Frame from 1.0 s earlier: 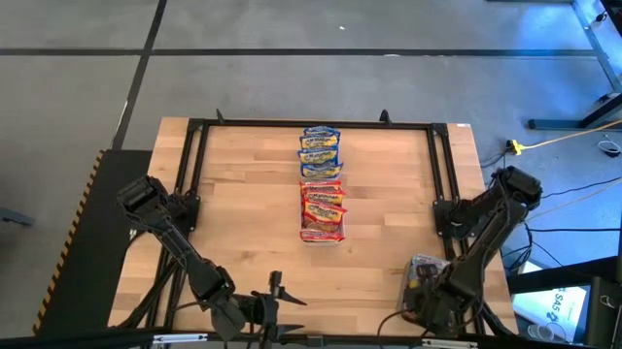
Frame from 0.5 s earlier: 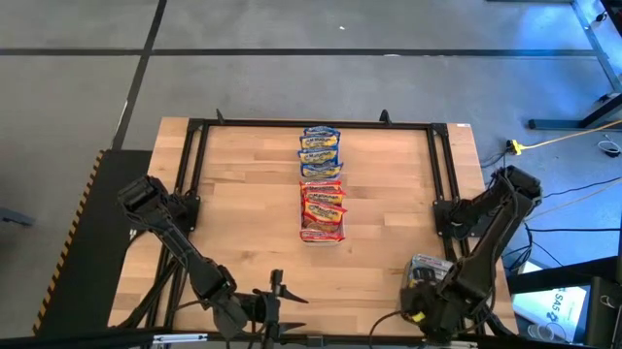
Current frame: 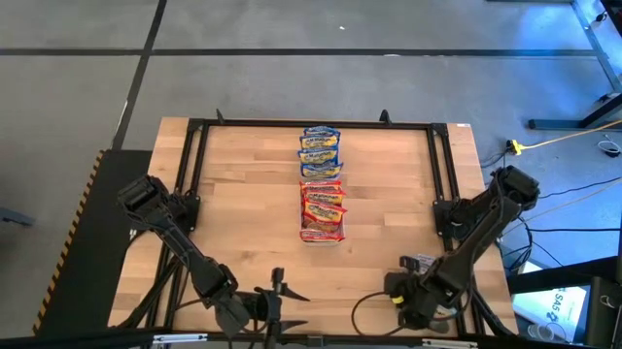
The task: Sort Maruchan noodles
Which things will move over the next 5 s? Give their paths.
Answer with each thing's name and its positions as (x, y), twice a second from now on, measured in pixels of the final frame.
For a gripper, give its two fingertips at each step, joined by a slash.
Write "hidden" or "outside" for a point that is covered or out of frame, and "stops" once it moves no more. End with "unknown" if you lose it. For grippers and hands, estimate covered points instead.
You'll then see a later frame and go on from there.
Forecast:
robot's left gripper: (310, 301)/(308, 321) (311, 299)/(309, 319) (312, 280)/(312, 294) (294, 231)/(295, 233) (272, 197)/(272, 197) (257, 190)/(257, 190) (250, 189)/(251, 190) (247, 192)/(247, 193) (247, 188)/(247, 188) stops
robot's right gripper: (392, 299)/(392, 291) (408, 308)/(407, 305) (393, 301)/(392, 299) (380, 265)/(379, 263) (377, 227)/(376, 225) (380, 210)/(379, 208) (389, 200)/(389, 198) (392, 206)/(391, 204) stops

